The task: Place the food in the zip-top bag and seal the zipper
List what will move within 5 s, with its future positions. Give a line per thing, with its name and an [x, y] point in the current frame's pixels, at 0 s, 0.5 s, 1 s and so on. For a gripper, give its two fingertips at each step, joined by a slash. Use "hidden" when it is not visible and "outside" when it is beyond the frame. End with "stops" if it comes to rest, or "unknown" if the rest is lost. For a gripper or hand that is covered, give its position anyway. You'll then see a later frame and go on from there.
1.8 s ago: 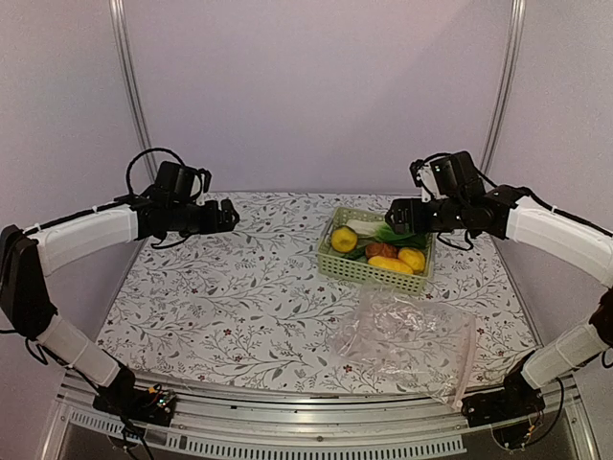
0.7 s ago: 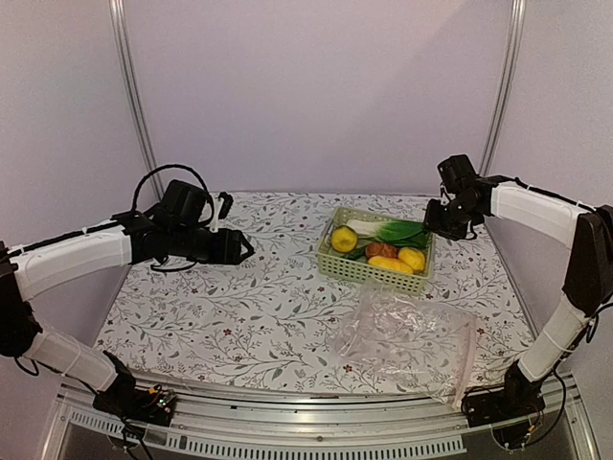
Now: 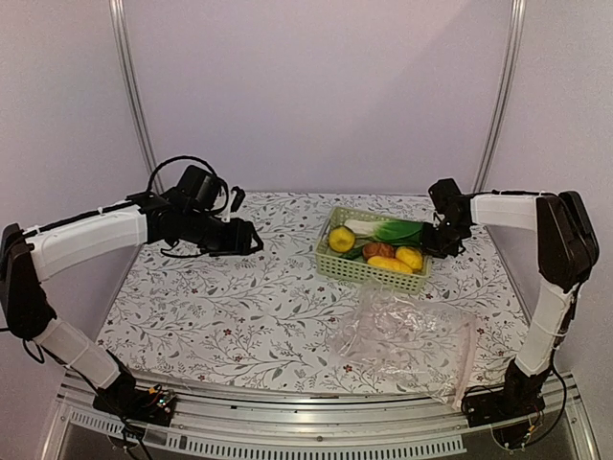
light green plastic basket: [374, 251] [330, 252] [275, 277] [273, 284] [273, 284] [267, 279] [262, 278] stops
clear zip-top bag: [409, 343] [409, 343] [409, 343] [409, 343] [409, 343] [409, 343] [409, 343] [409, 343] [380, 322] [372, 314] [372, 313]
bok choy: [387, 230] [332, 225] [272, 242] [265, 254] [263, 257] [253, 257] [245, 261] stops
yellow-orange mango: [389, 265] [350, 262] [303, 281] [301, 285] [300, 283] [296, 271] [292, 264] stops
dark green cucumber: [359, 250] [309, 259] [257, 287] [257, 298] [261, 299] [263, 293] stops
yellow lemon: [409, 258] [361, 245] [306, 258] [304, 264] [302, 263] [289, 253] [277, 249] stops
brown potato: [377, 252] [333, 252] [280, 272] [278, 281] [278, 282] [274, 274] [269, 272] stops
round yellow-green fruit: [341, 240] [292, 251] [237, 282] [237, 294] [241, 297] [247, 298] [251, 302] stops
long bright green vegetable: hidden hidden [278, 305] hidden hidden hidden [297, 285] stops
robot's left gripper: [243, 249]/[263, 248] [234, 241]/[258, 242] [218, 249]/[247, 252] [210, 253]/[233, 257] [228, 253]/[238, 255] [229, 259]/[229, 260] [222, 271]/[227, 270] [215, 260]/[234, 258] [285, 248]/[304, 251] [316, 285]/[335, 290] [319, 290]/[328, 292]
robot's right gripper: [424, 252]/[429, 254] [379, 235]/[382, 236] [318, 242]/[322, 241] [319, 225]/[333, 224] [357, 235]/[371, 234] [417, 275]/[434, 279] [447, 318]/[467, 330] [443, 336]/[466, 355] [404, 296]/[424, 313] [410, 254]/[430, 269] [433, 284]/[450, 296]

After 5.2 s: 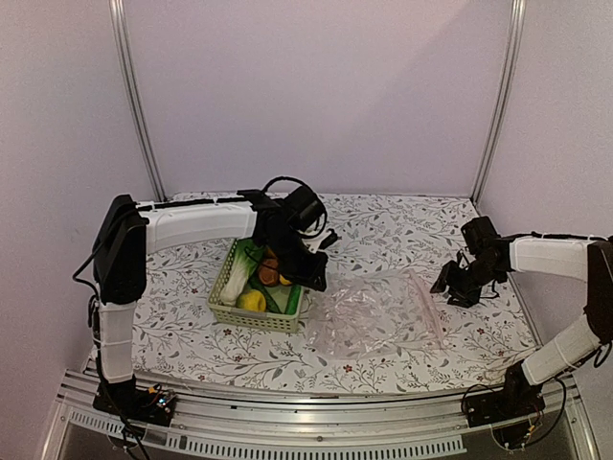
clear zip-top bag: [373, 313] [374, 313] [383, 293] [454, 205] [422, 250] [410, 273] [410, 273] [410, 273] [407, 268] [391, 228] [385, 230]
robot's left gripper: [321, 290]/[325, 291] [322, 288]/[324, 288] [319, 264]/[331, 266] [286, 221]/[303, 223] [307, 230]/[323, 226] [307, 246]/[323, 240] [270, 210]/[291, 207] [251, 211]/[273, 209] [249, 219]/[270, 216] [297, 219]/[323, 216] [329, 216]/[349, 211]
robot's right gripper: [433, 290]/[449, 301] [420, 289]/[432, 296] [430, 255]/[430, 255] [457, 164]/[458, 164] [377, 237]/[381, 236] [360, 254]/[371, 252] [369, 284]/[385, 275] [377, 296]/[390, 287] [391, 272]/[391, 271] [379, 229]/[380, 229] [371, 233]/[371, 233]

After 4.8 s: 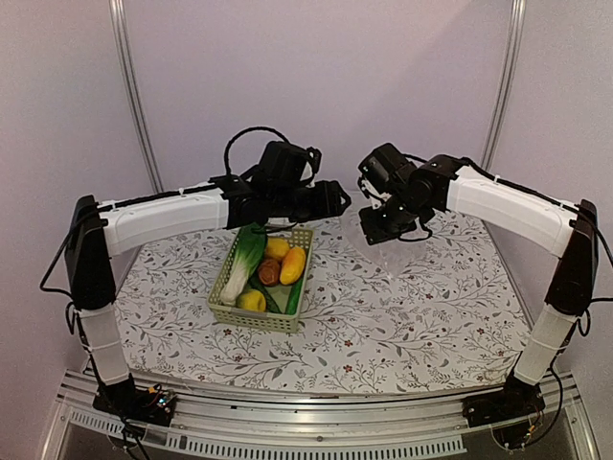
clear zip-top bag: [387, 232] [380, 226] [387, 220] [408, 201] [440, 183] [433, 215] [424, 231] [420, 236] stops
yellow-orange mango: [292, 264] [292, 264] [292, 264] [292, 264] [292, 264] [292, 264] [292, 264] [292, 264] [292, 266] [290, 260] [304, 224]
robot's left gripper: [327, 207]/[350, 202] [332, 222]/[342, 219] [328, 219]/[341, 215] [337, 176]/[372, 176] [266, 178]/[307, 176] [242, 208]/[271, 211] [262, 245]/[286, 248] [273, 245]/[296, 245] [279, 259]/[301, 259] [284, 262]/[300, 262] [287, 214]/[302, 212]
robot's right gripper: [372, 235]/[373, 234] [378, 223]/[379, 223] [406, 203]/[406, 203] [422, 196]/[423, 196] [463, 178]/[464, 178] [434, 213]/[435, 213] [411, 232]/[411, 232] [409, 233]/[409, 233] [407, 233]/[408, 233] stops

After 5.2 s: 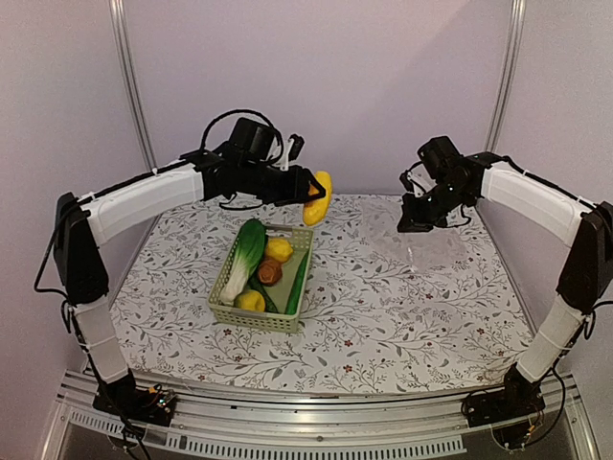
clear zip-top bag: [413, 237] [395, 231] [387, 225] [385, 226] [391, 221] [398, 223] [396, 229] [396, 230] [396, 226] [390, 220] [373, 216]
bok choy: [245, 261] [245, 261] [245, 261] [245, 261] [245, 261] [245, 261] [245, 261] [243, 262] [256, 217] [284, 154] [339, 111]
yellow-orange mango: [317, 197] [350, 172] [360, 189] [390, 238] [406, 257] [406, 258] [402, 260] [402, 261] [404, 259] [397, 259] [368, 265]
robot's left gripper: [310, 197]/[324, 194] [342, 173]/[354, 170] [348, 185]/[362, 181] [344, 167]/[366, 161] [276, 188]/[302, 185] [242, 226]/[268, 229] [244, 233]/[268, 240] [251, 240]/[256, 242] [249, 205]/[250, 205] [279, 127]/[281, 127] [313, 66]/[314, 66]
robot's right gripper: [399, 230]/[399, 230] [383, 218]/[384, 218] [375, 200]/[375, 200] [375, 197]/[376, 197] [389, 199]/[390, 199] [402, 210]/[403, 210] [404, 219]/[405, 219] [404, 223]/[404, 224] [403, 223]/[404, 223] [399, 207]/[399, 207] [392, 184]/[393, 184]

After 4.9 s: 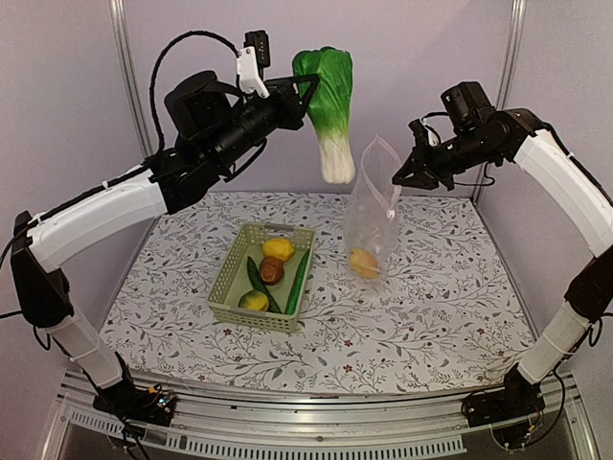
clear zip-top bag: [371, 213] [379, 225] [368, 221] [366, 231] [364, 233] [364, 231] [368, 230] [371, 231] stops
bok choy: [329, 112] [364, 110] [367, 122] [358, 204] [355, 237] [357, 241] [360, 238] stops
yellow-orange mango: [363, 263] [381, 273] [365, 265] [373, 277] [379, 289] [380, 294] stops
robot's left gripper: [314, 79]/[315, 79] [347, 66]/[348, 66] [356, 86]/[358, 86] [343, 119]/[371, 123] [318, 100]/[355, 102] [249, 165]/[279, 166] [244, 256]/[267, 257] [251, 283]/[276, 285] [250, 262]/[276, 265] [251, 260]/[274, 261] [237, 262]/[256, 259]
robot's right gripper: [394, 182]/[394, 183] [387, 186]/[388, 186] [386, 184]/[387, 185] [383, 180]/[384, 181] [380, 181]/[381, 181] [382, 177]/[382, 178] [389, 177]/[389, 177] [394, 179]/[394, 180] [394, 182]/[394, 183] stops

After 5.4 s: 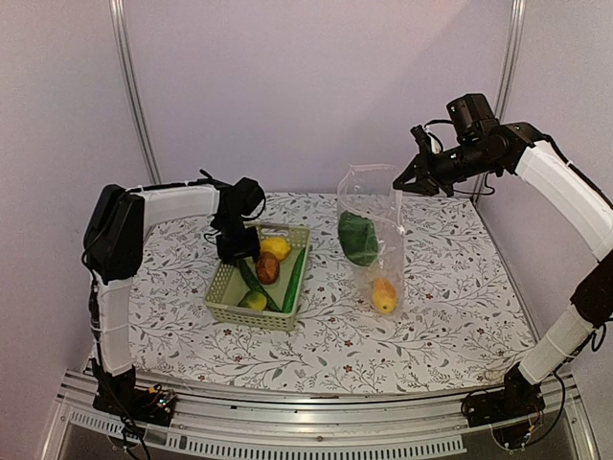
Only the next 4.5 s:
yellow-orange mango: [383, 295] [383, 295] [383, 296] [382, 296] [382, 296] [383, 295] [393, 293] [397, 294] [391, 294] [391, 293]
dark green cucumber: [255, 285] [255, 283] [256, 282] [256, 267] [266, 203] [315, 145] [353, 135] [368, 176] [364, 231] [367, 240]
robot's left gripper: [237, 265]/[253, 261] [238, 271]/[252, 268] [243, 263]/[253, 261] [246, 252]/[252, 251] [255, 162]/[261, 160] [309, 88]/[316, 86] [350, 98]/[357, 98] [362, 138]/[371, 139] [350, 134]/[378, 137] [308, 129]/[334, 127]

